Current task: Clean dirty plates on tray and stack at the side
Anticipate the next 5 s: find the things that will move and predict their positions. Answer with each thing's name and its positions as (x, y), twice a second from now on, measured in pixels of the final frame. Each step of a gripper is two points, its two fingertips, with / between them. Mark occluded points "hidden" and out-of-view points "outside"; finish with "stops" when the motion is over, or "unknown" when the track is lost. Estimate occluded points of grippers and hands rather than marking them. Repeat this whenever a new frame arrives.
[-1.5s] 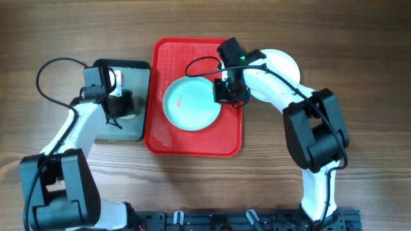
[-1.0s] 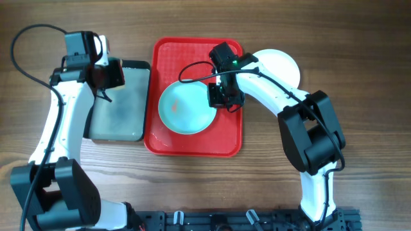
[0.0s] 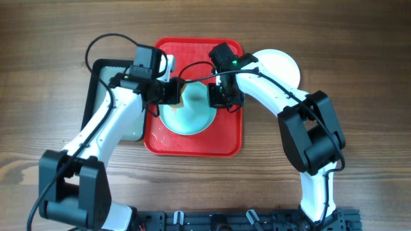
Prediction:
green and yellow sponge: (177, 94) (175, 97) (174, 101) (173, 104) (175, 105) (175, 105) (176, 105) (186, 107) (183, 107) (179, 107) (178, 108)
robot's left gripper: (177, 93)/(177, 93) (173, 99)/(173, 99) (174, 104)/(174, 104) (173, 105)/(174, 105) (174, 104)/(175, 104) (175, 104)/(175, 104) (177, 104)/(177, 104) (189, 108)/(189, 108) (191, 108)/(191, 108) (175, 103)/(175, 103) (175, 108)/(175, 108)

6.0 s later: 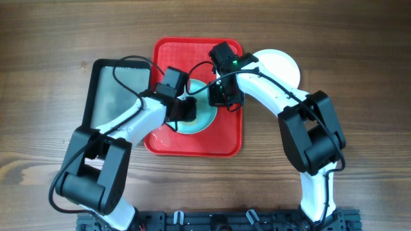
light teal plate: (189, 107) (189, 107) (188, 106) (187, 106) (187, 106) (187, 106) (187, 106) (187, 106) (185, 106) (185, 103) (181, 88)
green and yellow sponge: (187, 112) (183, 100) (153, 94) (124, 94) (123, 95) (121, 96) stops
robot's left gripper: (191, 112)/(191, 112) (197, 109)/(197, 109) (152, 88)/(152, 88) (117, 93)/(117, 93) (118, 92)/(120, 92) (113, 92)/(121, 91) (98, 90)/(127, 86) (78, 66)/(113, 60) (80, 71)/(115, 65) (78, 64)/(113, 58) (75, 61)/(111, 54)
robot's right gripper: (216, 104)/(216, 104) (216, 105)/(216, 105) (215, 104)/(215, 104) (215, 103)/(215, 103) (215, 103)/(215, 103) (215, 103)/(215, 103) (214, 103)/(216, 103) (211, 103)/(218, 103) (210, 103)/(213, 103) (212, 103)/(212, 103) (210, 84)/(210, 84)

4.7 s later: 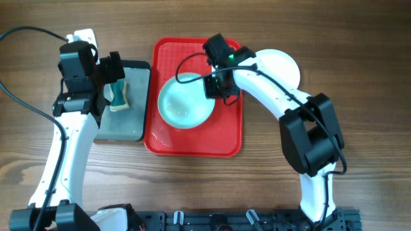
light teal plate: (186, 100) (178, 80) (136, 74) (102, 81) (103, 78) (105, 70) (112, 66) (115, 88) (123, 88) (178, 65) (259, 57)
robot's left gripper: (77, 62)/(112, 56) (48, 58)/(88, 46) (32, 79)/(75, 63) (36, 85)/(78, 69) (35, 88)/(77, 72) (37, 88)/(78, 72) (36, 86)/(76, 70) (31, 75)/(73, 59) (27, 75)/(70, 58) (32, 81)/(75, 65) (38, 81)/(79, 66)
robot's right gripper: (213, 93)/(213, 93) (206, 73)/(206, 73) (169, 64)/(170, 64) (132, 72)/(133, 72) (120, 63)/(120, 62) (116, 51)/(116, 51) (121, 46)/(121, 46) (125, 68)/(125, 67) (140, 73)/(140, 73) (205, 50)/(205, 50) (297, 55)/(297, 55)

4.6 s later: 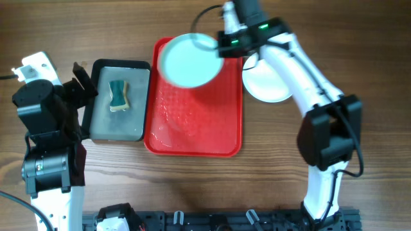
light teal plate: (191, 60) (275, 56) (276, 71) (272, 75) stops
robot's left gripper: (33, 82)/(75, 66) (39, 81)/(80, 66) stops
robot's right gripper: (224, 49)/(225, 49) (305, 57)/(306, 57) (305, 74)/(305, 74) (297, 72)/(305, 76) (289, 75)/(291, 76) (252, 75)/(277, 81) (249, 55)/(273, 58) (248, 45)/(273, 48) (248, 45)/(273, 48) (252, 32)/(278, 33) outside

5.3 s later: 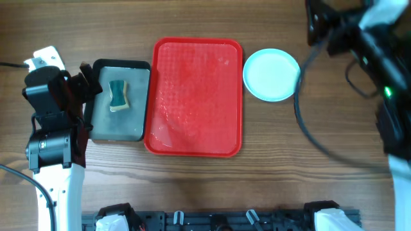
robot's left gripper: (43, 81)/(83, 67) (43, 81)/(82, 67) (43, 81)/(83, 67) (43, 81)/(83, 67) (43, 81)/(83, 67) (43, 81)/(83, 67) (43, 81)/(83, 67) (43, 81)/(83, 67) (43, 81)/(83, 67) (43, 81)/(83, 67) (51, 86)/(97, 76)
robot's right gripper: outside (323, 76)/(384, 55) (302, 118)/(354, 100) (294, 123)/(343, 109) (295, 115)/(337, 107) (290, 120)/(325, 114) stops

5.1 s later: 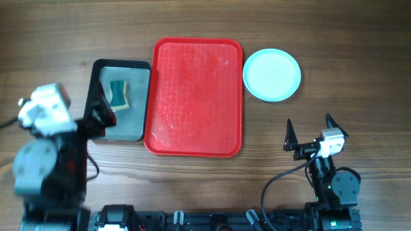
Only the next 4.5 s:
robot's left gripper: (48, 91)/(97, 82) (54, 140)/(105, 137) (56, 161)/(106, 159) (52, 130)/(97, 130) (74, 113)/(108, 115) (87, 113)/(118, 112) (97, 115)/(125, 112) (107, 125)/(135, 118) (105, 123)/(138, 120) (104, 123)/(139, 120)

